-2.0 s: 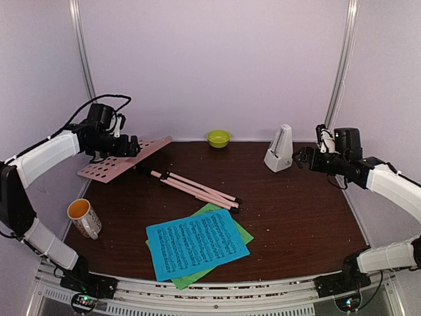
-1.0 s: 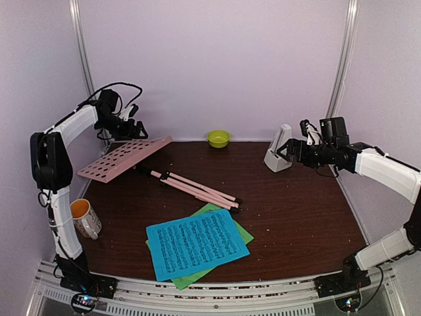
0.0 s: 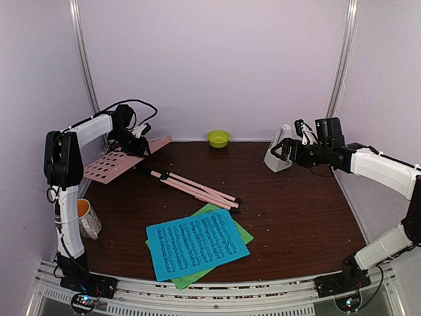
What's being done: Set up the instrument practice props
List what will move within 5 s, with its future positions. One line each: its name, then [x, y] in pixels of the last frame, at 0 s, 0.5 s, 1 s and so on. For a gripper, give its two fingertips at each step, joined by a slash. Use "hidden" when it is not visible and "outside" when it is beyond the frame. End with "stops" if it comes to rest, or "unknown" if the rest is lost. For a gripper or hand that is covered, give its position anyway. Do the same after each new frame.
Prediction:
pink music stand: [153, 171] [157, 171] [159, 158] [176, 132] [206, 118] [230, 121] [241, 120] [245, 117] [248, 116] [257, 100] [278, 85]
robot's left gripper: [145, 157]/[151, 157] [147, 155]/[147, 155] [152, 142]/[152, 142] [175, 109]/[175, 109] [203, 93]/[204, 93] [227, 99]/[227, 100] [234, 99]/[234, 99] [234, 94]/[234, 94] [233, 91]/[233, 94] [159, 13]/[176, 36] [189, 106]/[202, 120]
robot's right gripper: [271, 151]/[289, 157] [271, 150]/[288, 156] [273, 147]/[290, 153] [275, 137]/[290, 141] [267, 129]/[273, 133] [248, 115]/[246, 124] [239, 113]/[234, 122] [242, 106]/[235, 112] [242, 105]/[237, 108] [249, 88]/[245, 91] [274, 57]/[272, 59]

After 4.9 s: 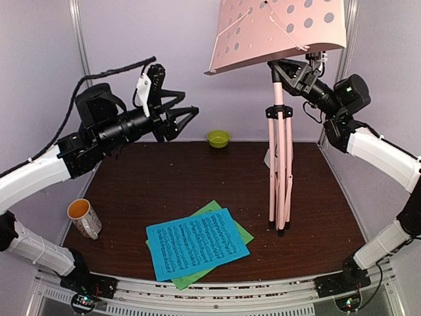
pink music stand: [279, 86] [273, 84] [270, 82] [267, 86] [267, 85] [268, 86] [262, 94] [243, 107] [227, 117] [217, 118] [217, 115]
robot's left gripper: [184, 95]/[197, 109] [227, 144]/[237, 158] [250, 148]/[260, 161] [251, 153]/[260, 163] [247, 152]/[255, 160] [248, 152]/[256, 158] [241, 153]/[244, 156] [228, 148]/[230, 151] [213, 134]/[222, 146] [201, 140]/[213, 157] [198, 127]/[207, 147]
robot's right gripper: [273, 58]/[270, 60] [270, 59]/[269, 61] [267, 57]/[266, 59] [265, 64]/[265, 65] [267, 61]/[266, 62] [266, 64]/[266, 65] [265, 67]/[265, 68] [260, 64]/[260, 65] [241, 66]/[243, 66] [231, 76]/[232, 76] [228, 80]/[230, 79]

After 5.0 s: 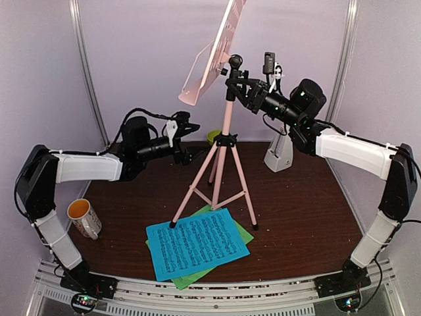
pink music stand: [217, 115] [214, 112] [207, 110] [207, 112] [207, 113] [207, 113] [207, 113] [207, 113] [207, 113] [204, 104] [196, 88]
robot's left gripper: [198, 127]/[207, 147] [183, 123]/[194, 140] [183, 126]/[193, 142] [183, 133]/[192, 148] [180, 136]/[189, 147] [190, 138]/[197, 148] [203, 143]/[206, 154] [205, 142]/[208, 153] [213, 136]/[214, 144] [208, 139]/[209, 141] [198, 134]/[199, 137]
robot's right gripper: [228, 80]/[230, 79] [220, 79]/[222, 77] [211, 80]/[213, 77] [211, 73]/[217, 64] [228, 84]/[239, 72] [240, 137]/[251, 133] [241, 169]/[252, 167] [237, 165]/[248, 163] [234, 166]/[245, 164] [231, 161]/[240, 158] [227, 148]/[237, 145]

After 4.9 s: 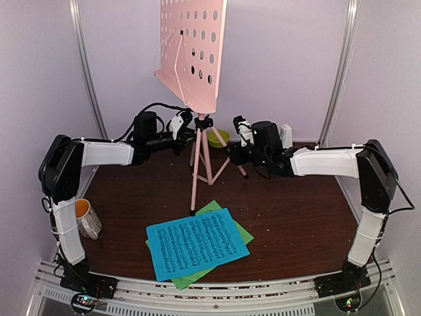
pink music stand: [198, 89] [182, 83] [186, 77] [192, 73] [201, 72] [210, 74] [216, 77] [219, 79] stops
robot's left gripper: [198, 134]/[199, 137] [190, 134]/[192, 135] [194, 132]/[196, 134] [196, 130]/[198, 132] [195, 131]/[197, 132] [196, 138]/[198, 139] [201, 146]/[204, 147] [205, 150]/[208, 151] [203, 153]/[210, 156] [183, 160]/[201, 166] [166, 189]/[182, 192]
robot's right gripper: [227, 148]/[237, 145] [234, 148]/[245, 146] [223, 155]/[236, 152] [214, 149]/[225, 146] [219, 150]/[222, 149] [224, 154]/[226, 153] [232, 162]/[235, 161] [237, 166]/[239, 165] [239, 169]/[243, 168] [246, 165]/[261, 162] [249, 201]/[262, 201]

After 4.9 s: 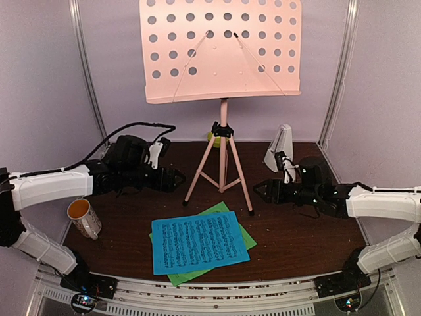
robot's left gripper: [168, 175]/[185, 179] [164, 206]/[179, 208] [164, 209]/[179, 211] [165, 211]/[180, 213] [168, 214]/[182, 216] [168, 213]/[183, 215] [157, 216]/[171, 214] [146, 240]/[158, 236] [151, 255]/[160, 251] [148, 255]/[157, 249] [153, 254]/[160, 249]
robot's right gripper: [253, 189]/[266, 188] [240, 215]/[250, 215] [232, 215]/[240, 216] [230, 214]/[239, 215] [229, 213]/[236, 214] [232, 216]/[233, 217] [236, 218]/[236, 218] [243, 224]/[243, 224] [242, 229]/[242, 229] stops

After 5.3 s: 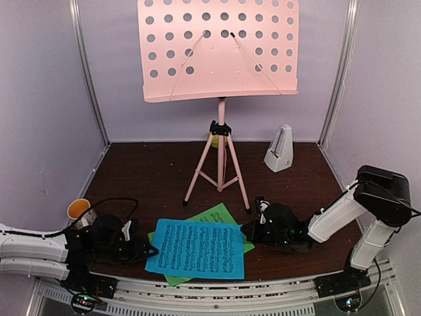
blue sheet music: [197, 249] [198, 247] [197, 234] [203, 232] [210, 233] [210, 235] [214, 231] [224, 196] [253, 126] [268, 65] [263, 53]
robot's left gripper: [153, 254]/[157, 251] [155, 245]/[155, 245] [161, 227]/[161, 227] [165, 228]/[165, 229] [163, 229]/[163, 229] [163, 227]/[163, 227] [166, 219]/[165, 220] [159, 179]/[159, 197] [145, 97]/[154, 107] [149, 36]/[167, 41] [179, 42]/[198, 50]
robot's right gripper: [242, 229]/[242, 229] [243, 231]/[244, 231] [236, 219]/[251, 215] [238, 215]/[251, 198] [237, 217]/[243, 194] [234, 232]/[235, 219] [232, 226]/[232, 226] [242, 199]/[242, 199] [278, 119]/[278, 119] [293, 62]/[293, 62] [284, 43]/[284, 43]

